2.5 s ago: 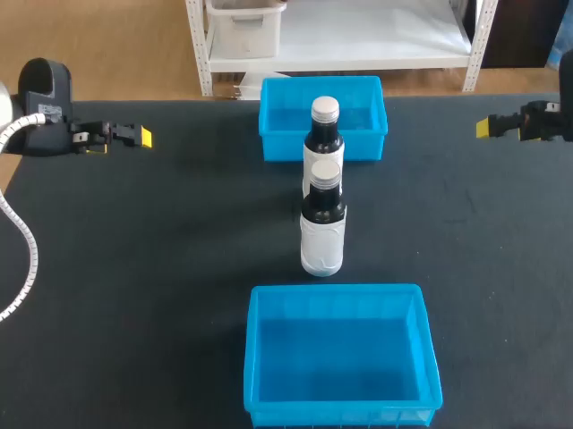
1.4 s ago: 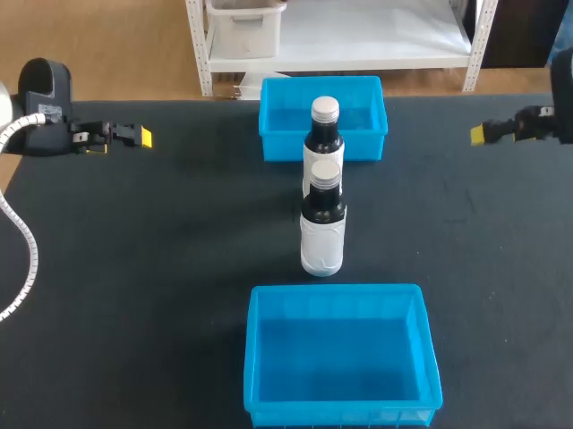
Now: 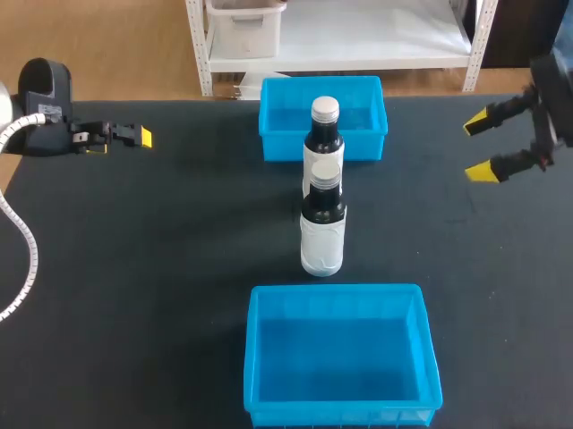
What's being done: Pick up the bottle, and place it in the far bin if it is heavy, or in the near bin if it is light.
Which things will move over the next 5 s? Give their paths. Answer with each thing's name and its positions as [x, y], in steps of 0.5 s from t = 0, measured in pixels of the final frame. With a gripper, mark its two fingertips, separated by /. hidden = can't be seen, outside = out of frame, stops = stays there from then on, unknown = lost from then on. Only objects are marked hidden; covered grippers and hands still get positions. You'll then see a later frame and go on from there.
dark bottle with white wrap and silver cap: [323, 221] [323, 221] [323, 221] [323, 221] [323, 221] [323, 221] [323, 221] [323, 221] [325, 206] [327, 191] [330, 169]
robot's right gripper: [468, 173]/[467, 132] [437, 186]/[435, 142] [405, 200]/[401, 155] [374, 207]/[372, 163] [344, 218]/[342, 173] [326, 218]/[324, 175] [316, 217]/[315, 175] [314, 208]/[313, 183] [314, 205]/[313, 185] [316, 186]/[315, 165] [320, 154]/[320, 131]

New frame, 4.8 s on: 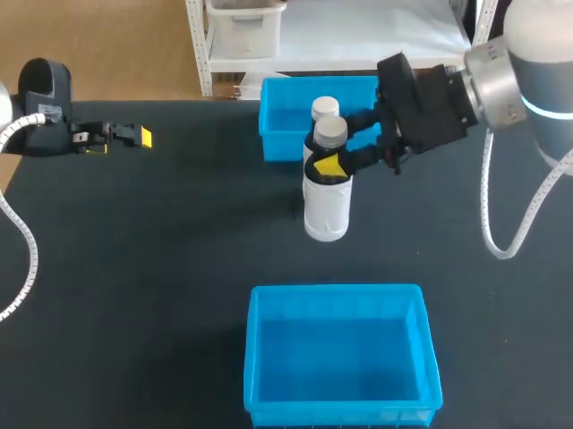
dark bottle with white wrap and silver cap: [328, 181] [335, 159] [350, 149] [399, 130] [441, 101] [446, 66] [408, 43] [361, 38] [329, 45] [317, 56] [305, 67]
robot's right gripper: [317, 166]/[317, 143] [324, 142]/[324, 120] [329, 134]/[330, 111] [391, 114]/[393, 92] [446, 75]/[449, 55] [439, 45]/[443, 27] [401, 22]/[402, 5] [351, 18]/[353, 3] [319, 26]/[322, 13] [298, 36]/[302, 22] [284, 48]/[289, 34]

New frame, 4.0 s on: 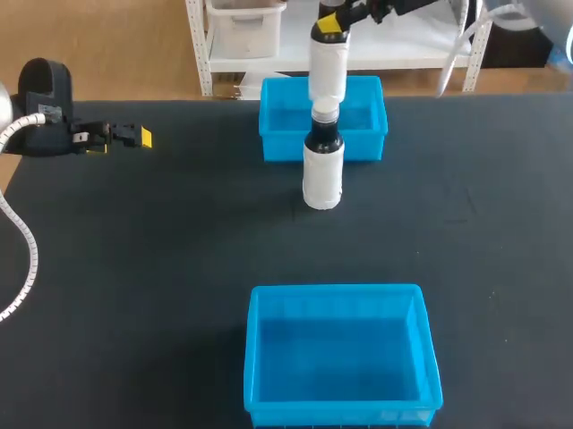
dark bottle with white wrap and silver cap: [329, 45] [317, 56] [305, 67] [295, 78] [294, 86] [293, 94] stops
robot's right gripper: [319, 26]/[322, 13] [298, 36]/[302, 22] [284, 48]/[289, 34] [284, 61]/[289, 48] [282, 72]/[286, 59] [281, 76]/[286, 63] [281, 79]/[286, 66] [284, 82]/[293, 58] [331, 78]/[336, 52] [380, 80]/[378, 56] [393, 94]/[386, 71]

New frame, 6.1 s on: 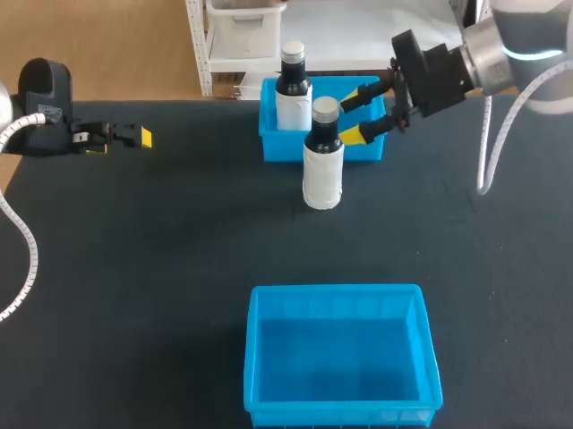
dark bottle with white wrap and silver cap: [323, 156] [323, 156] [323, 156] [324, 155] [324, 155] [324, 155] [331, 124] [339, 101] [346, 102] [344, 130] [339, 179]
robot's right gripper: [342, 138]/[342, 109] [325, 145]/[328, 113] [320, 147]/[321, 115] [319, 146]/[320, 115] [316, 140]/[317, 123] [316, 135]/[317, 120] [322, 102]/[322, 87] [331, 76]/[332, 59] [338, 75]/[340, 58] [334, 103]/[335, 84] [331, 153]/[329, 130]

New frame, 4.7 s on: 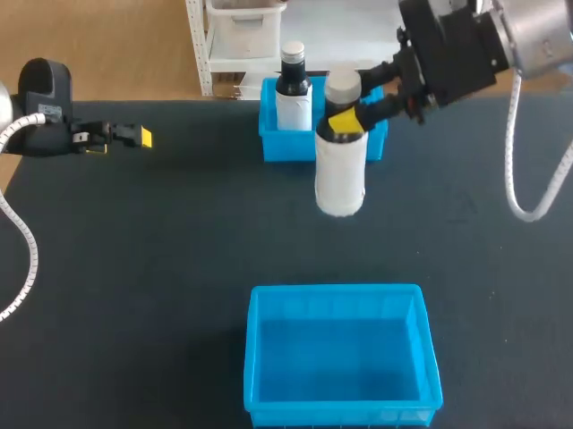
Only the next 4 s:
dark bottle with white wrap and silver cap: [341, 146] [337, 201] [324, 240] [307, 275] [300, 293] [298, 301] [295, 309] stops
robot's right gripper: [332, 123]/[331, 103] [330, 178]/[326, 154] [318, 234]/[310, 208] [297, 265]/[288, 239] [289, 284]/[279, 260] [288, 289]/[278, 265] [289, 297]/[278, 273] [294, 308]/[274, 266] [320, 295]/[297, 246]

